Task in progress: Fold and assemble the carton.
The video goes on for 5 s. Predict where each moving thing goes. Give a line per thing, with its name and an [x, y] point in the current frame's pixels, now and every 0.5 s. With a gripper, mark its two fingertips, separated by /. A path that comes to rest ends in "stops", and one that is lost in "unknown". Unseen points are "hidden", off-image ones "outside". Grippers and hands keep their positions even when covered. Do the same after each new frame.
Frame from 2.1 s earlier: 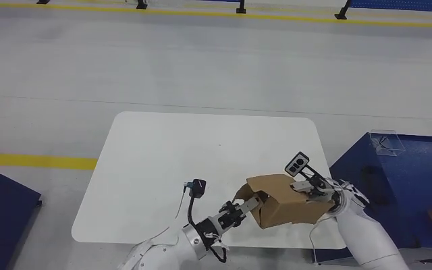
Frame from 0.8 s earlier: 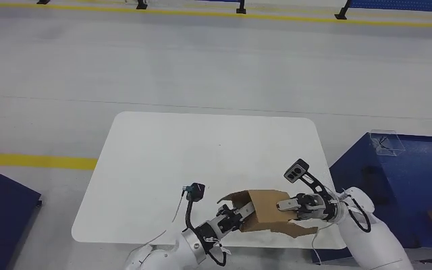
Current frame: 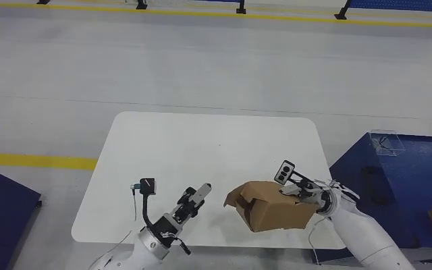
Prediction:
brown cardboard carton: [272, 206] [279, 213] [282, 219] [282, 217] [282, 213] [274, 207] [265, 201] [255, 198] [244, 199] [232, 199] [230, 199]
robot's left gripper: [200, 191]/[208, 186] [221, 210]/[241, 211] [235, 215]/[261, 216] [228, 207]/[247, 205] [213, 204]/[222, 201] stops
robot's right gripper: [280, 191]/[279, 192] [282, 197]/[282, 198] [280, 208]/[280, 208] [286, 197]/[286, 198] [286, 198]/[285, 199] [277, 156]/[277, 156] [280, 182]/[280, 182] [255, 196]/[254, 196] [246, 197]/[241, 198] [272, 157]/[272, 158] [282, 161]/[282, 162]

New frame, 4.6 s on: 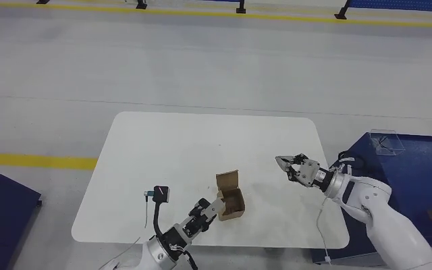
robot's left gripper: [213, 204]/[222, 201] [213, 204]/[222, 201] [213, 204]/[222, 201] [191, 202]/[226, 200] [194, 203]/[230, 200] [195, 203]/[230, 200] [193, 205]/[228, 200] [218, 202]/[255, 211] [209, 174]/[240, 189] [212, 173]/[236, 185] [222, 181]/[223, 182]
robot's right gripper: [274, 157]/[274, 157] [286, 159]/[283, 164] [300, 142]/[279, 183] [270, 160]/[278, 186] [252, 184]/[277, 195] [237, 196]/[265, 200] [233, 195]/[262, 199] [238, 191]/[262, 199] [252, 188]/[273, 199] [259, 191]/[279, 203] [256, 189]/[277, 201]

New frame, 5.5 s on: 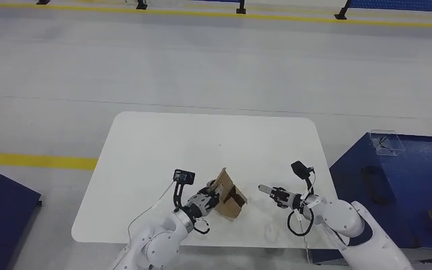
brown cardboard carton: [230, 198] [236, 198] [233, 191] [236, 193] [241, 195] [241, 192] [238, 192] [237, 192] [235, 193] [233, 195] [230, 198]
robot's left gripper: [222, 184]/[222, 184] [225, 186]/[225, 186] [217, 180]/[218, 180] [219, 186]/[223, 183] [223, 191]/[248, 192] [233, 192]/[263, 199] [225, 187]/[256, 193] [227, 184]/[259, 190] [227, 183]/[259, 188] [226, 187]/[257, 191] [225, 189]/[256, 192]
robot's right gripper: [258, 186]/[279, 199] [261, 184]/[280, 198] [265, 183]/[284, 198] [264, 186]/[286, 202] [255, 189]/[283, 202] [252, 191]/[280, 202] [263, 177]/[289, 190] [254, 174]/[286, 180] [239, 186]/[271, 184] [243, 195]/[272, 193] [246, 194]/[274, 192]

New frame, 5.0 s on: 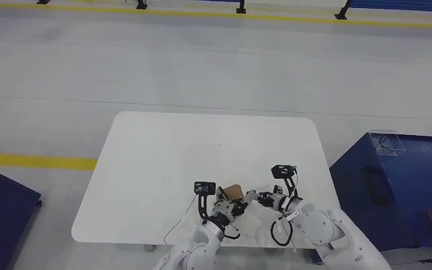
robot's left gripper: [225, 189]/[256, 192] [225, 191]/[256, 194] [226, 191]/[257, 194] [225, 192]/[256, 195] [223, 192]/[254, 194] [224, 186]/[255, 192] [221, 182]/[249, 212] [221, 183]/[240, 220] [211, 188]/[226, 225] [214, 186]/[229, 222] [213, 186]/[229, 222]
robot's right gripper: [246, 194]/[274, 192] [238, 194]/[268, 192] [236, 195]/[266, 192] [235, 194]/[265, 191] [233, 196]/[263, 193] [232, 194]/[262, 192] [247, 185]/[281, 188] [251, 185]/[286, 190] [235, 189]/[270, 185] stops

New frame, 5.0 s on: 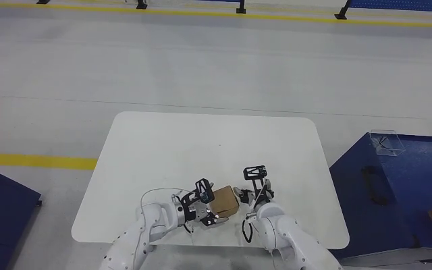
brown cardboard carton: [225, 202] [227, 202] [234, 205] [241, 205] [233, 182] [224, 176] stops
robot's left gripper: [213, 186]/[229, 222] [218, 189]/[230, 214] [225, 190]/[235, 213] [231, 183]/[240, 203] [217, 175]/[227, 172] [202, 160]/[218, 162] [219, 161]/[228, 169] [225, 171]/[225, 171] [226, 170]/[227, 170] stops
robot's right gripper: [232, 190]/[267, 184] [234, 191]/[269, 186] [250, 175]/[285, 179] [271, 163]/[304, 175] [272, 164]/[304, 177] [266, 165]/[298, 177] [258, 168]/[291, 179] stops

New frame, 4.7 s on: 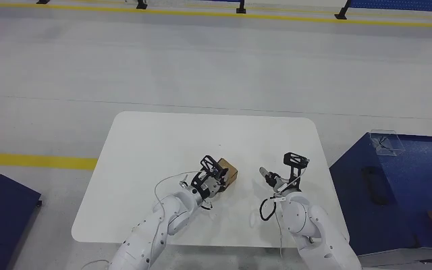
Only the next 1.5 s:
robot's left gripper: [228, 170]/[229, 171] [230, 169]/[230, 169] [230, 165]/[231, 165] [214, 156]/[234, 174]

